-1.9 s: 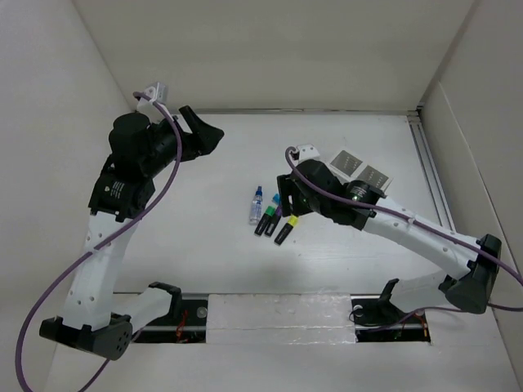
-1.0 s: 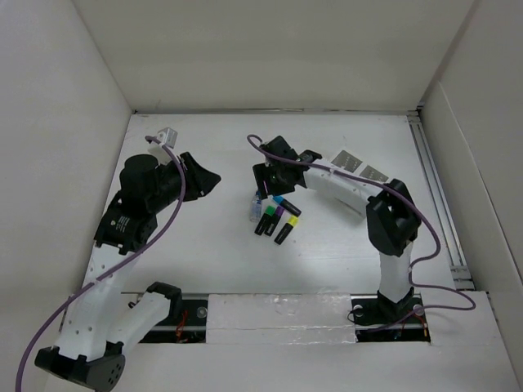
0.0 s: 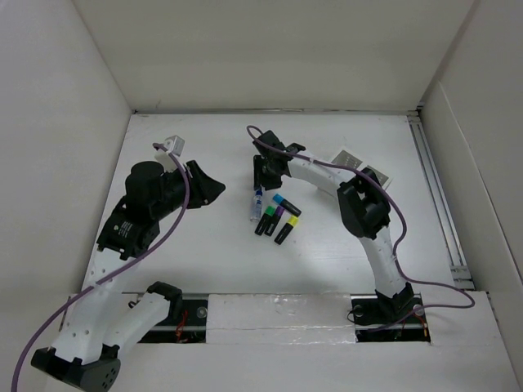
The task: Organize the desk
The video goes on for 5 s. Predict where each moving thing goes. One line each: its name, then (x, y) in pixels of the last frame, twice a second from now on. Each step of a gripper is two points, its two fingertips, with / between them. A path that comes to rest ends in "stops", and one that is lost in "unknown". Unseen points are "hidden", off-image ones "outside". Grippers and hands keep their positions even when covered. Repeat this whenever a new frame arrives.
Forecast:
clear spray bottle with blue cap: (256, 206) (257, 207) (245, 189) (351, 135) (363, 147) (343, 163) hidden (343, 167) (343, 167) (343, 167) hidden
blue-capped highlighter: (287, 205) (287, 205) (287, 205) (287, 205) (287, 205) (287, 205) (287, 205) (287, 205) (287, 205) (288, 202) (292, 192)
robot's left gripper: (214, 186)/(223, 185) (212, 185)/(222, 184) (210, 183)/(220, 181) (207, 169)/(221, 168) (214, 149)/(228, 150) (206, 156)/(220, 157) (213, 147)/(231, 151) (215, 155)/(233, 159) (207, 158)/(226, 161) stops
robot's right gripper: (255, 189)/(264, 190) (255, 196)/(259, 197) (243, 173)/(248, 174) (360, 117)/(364, 120) (369, 130)/(374, 132) (345, 140)/(354, 142) (322, 146)/(322, 146) (280, 196)/(297, 190) (276, 197)/(289, 191) (277, 198)/(288, 193) (287, 191)/(292, 189)

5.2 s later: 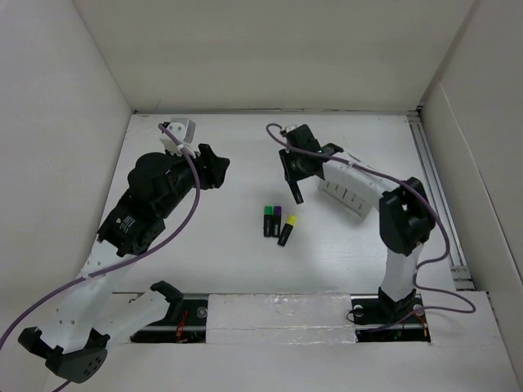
blue-capped highlighter: (293, 189) (354, 165) hidden hidden (373, 189) stops
yellow-capped highlighter: (287, 231) (287, 231) (287, 231) (287, 231) (287, 231) (288, 230) (292, 226) (297, 223) (343, 182) (380, 168) (372, 179)
robot's left gripper: (209, 156)/(228, 159) (225, 152)/(242, 156) (242, 159)/(258, 164) (243, 166)/(258, 171) (242, 165)/(258, 169) (242, 164)/(258, 168) (239, 163)/(256, 168) (238, 162)/(255, 167) (239, 163)/(255, 167) (234, 162)/(250, 166) (230, 163)/(247, 166)
robot's right gripper: (287, 177)/(293, 176) (372, 134)/(378, 137) (388, 151)/(393, 156) (377, 160)/(386, 167) (334, 175)/(334, 175) (285, 231)/(299, 231) (287, 221)/(297, 222) (294, 216)/(300, 217) (352, 150)/(358, 154) (389, 150)/(395, 154) (382, 165)/(388, 169)

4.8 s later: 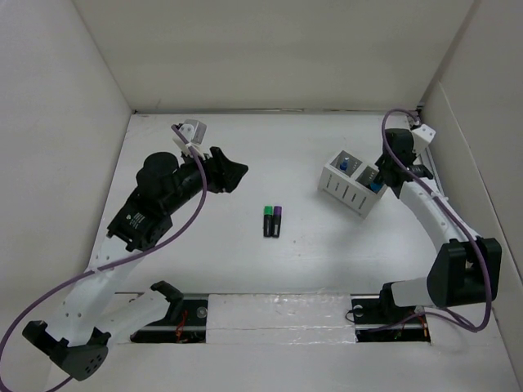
yellow-capped highlighter: (378, 176) (365, 182) (361, 184) stops
purple-capped highlighter: (276, 221) (276, 221) (276, 221) (276, 221) (279, 222) (284, 213) (334, 185) (379, 166) hidden hidden (365, 180)
robot's left gripper: (230, 162)/(247, 166) (232, 163)/(248, 167) (232, 163)/(248, 166) (230, 164)/(247, 167) (218, 166)/(235, 169) (216, 167)/(234, 170) (225, 166)/(242, 169) (224, 167)/(241, 170) (224, 170)/(241, 174) (225, 170)/(243, 174) (221, 161)/(240, 164)
robot's right gripper: (387, 160)/(393, 164) (375, 160)/(386, 167) (338, 177)/(338, 177) (278, 208)/(289, 207) (276, 217)/(286, 215) (278, 213)/(283, 212) (344, 141)/(350, 143) (386, 147)/(392, 150) (377, 160)/(382, 164) (371, 157)/(383, 165) (277, 206)/(291, 205)

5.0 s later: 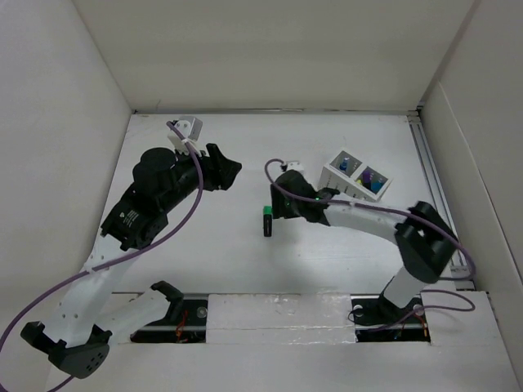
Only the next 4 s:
green-capped highlighter: (267, 221) (267, 221) (286, 199) (382, 162) (378, 171) hidden hidden hidden (375, 180)
robot's left gripper: (221, 161)/(240, 164) (209, 164)/(229, 168) (217, 161)/(236, 165) (232, 164)/(250, 168) (223, 165)/(242, 168) (221, 167)/(240, 170) (222, 162)/(241, 165) (214, 147)/(237, 149) (203, 166)/(226, 163)
robot's right gripper: (273, 210)/(287, 208) (263, 213)/(268, 212) (276, 189)/(282, 189) (389, 147)/(394, 151) (387, 156)/(392, 159) (380, 167)/(388, 171) (371, 157)/(371, 157) (284, 208)/(292, 204) (268, 245)/(281, 238)

